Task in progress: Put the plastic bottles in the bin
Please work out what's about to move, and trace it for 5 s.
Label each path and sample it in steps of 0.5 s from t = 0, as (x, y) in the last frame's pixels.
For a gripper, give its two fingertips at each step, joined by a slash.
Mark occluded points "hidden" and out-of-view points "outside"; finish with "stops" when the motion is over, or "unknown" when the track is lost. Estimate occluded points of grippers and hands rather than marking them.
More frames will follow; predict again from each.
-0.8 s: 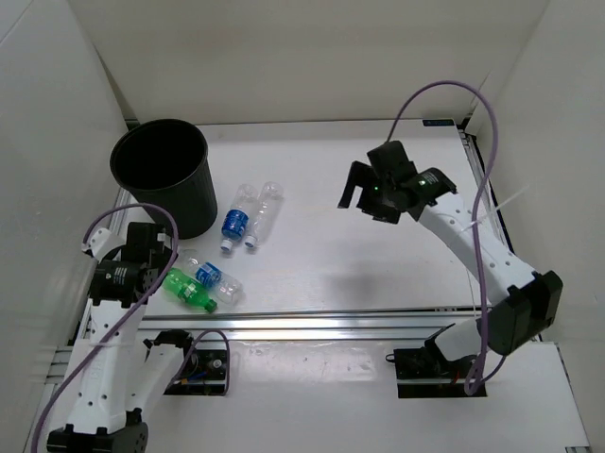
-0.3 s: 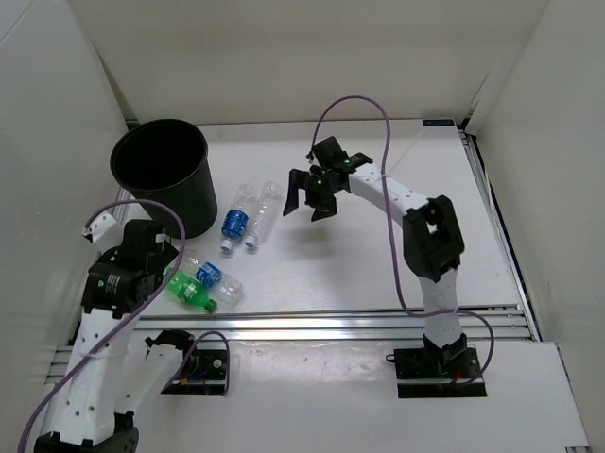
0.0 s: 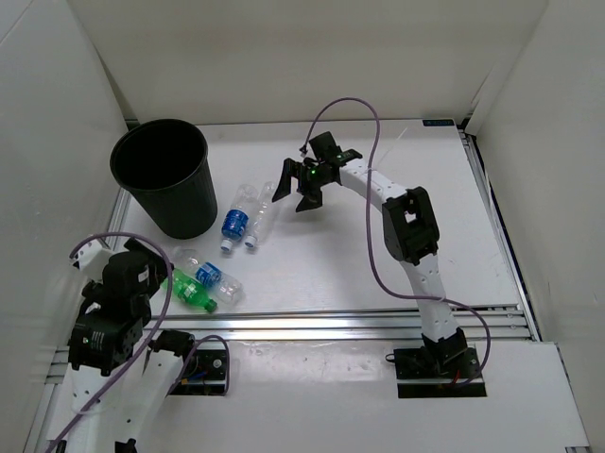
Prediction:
clear unlabeled bottle: (264, 214) (263, 216) (257, 173) (237, 110) (188, 129) (162, 164) (153, 170) stops
clear bottle with blue label: (238, 217) (238, 217) (237, 217) (237, 217) (243, 219) (249, 220) (248, 220) (247, 220) (257, 221) (258, 130) (199, 104)
robot's left gripper: (131, 285)/(159, 256) (131, 289)/(159, 259) (132, 287)/(161, 258) (133, 278)/(165, 253) (119, 248)/(160, 230) (120, 251)/(159, 230) (153, 272)/(178, 244) (155, 286)/(178, 255) (159, 286)/(184, 256) (158, 285)/(180, 254) (167, 268)/(192, 238)
robot's right gripper: (273, 201)/(295, 210) (259, 196)/(275, 210) (280, 208)/(289, 217) (241, 89)/(251, 92) (183, 125)/(200, 118) (260, 27)/(293, 29) (273, 175)/(295, 186) (257, 195)/(277, 206) (247, 214)/(259, 220) (271, 145)/(278, 150) (188, 91)/(197, 86)

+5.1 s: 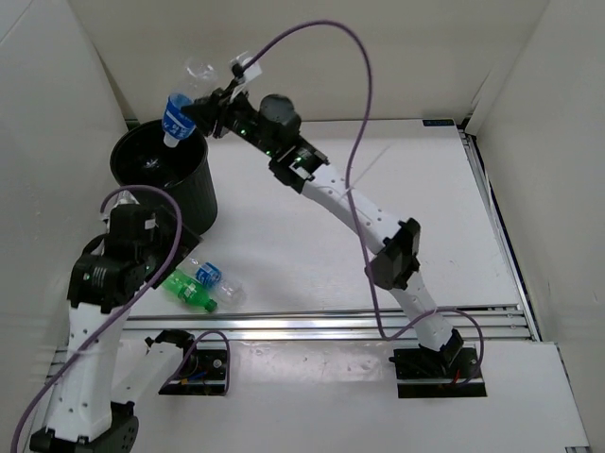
clear bottle with blue label: (186, 104) (178, 141) (171, 161) (165, 160) stops
green bottle: (187, 289) (187, 289) (187, 289) (187, 289) (174, 280) (156, 238) (165, 192) (167, 170) stops
clear bottle with blue label: (210, 277) (210, 277) (210, 277) (210, 277) (210, 277) (210, 277) (210, 277) (210, 277) (211, 277) (179, 241) (110, 159)
robot's left gripper: (173, 266)/(199, 237) (173, 269)/(202, 244) (179, 300)/(199, 269) (180, 310)/(195, 279) (179, 309)/(187, 285) (128, 240)/(132, 212) (124, 161)/(143, 126) (168, 262)/(182, 231) (202, 289)/(216, 260) (207, 289)/(217, 270) (106, 170)/(126, 148)
robot's right gripper: (184, 108)/(193, 102) (171, 136)/(202, 116) (253, 73)/(303, 53) (234, 153)/(281, 120) (248, 149)/(296, 116) (242, 161)/(287, 128) (246, 169)/(290, 135) (259, 173)/(302, 142) (257, 181)/(299, 150) (262, 181)/(303, 151) (264, 180)/(304, 151)

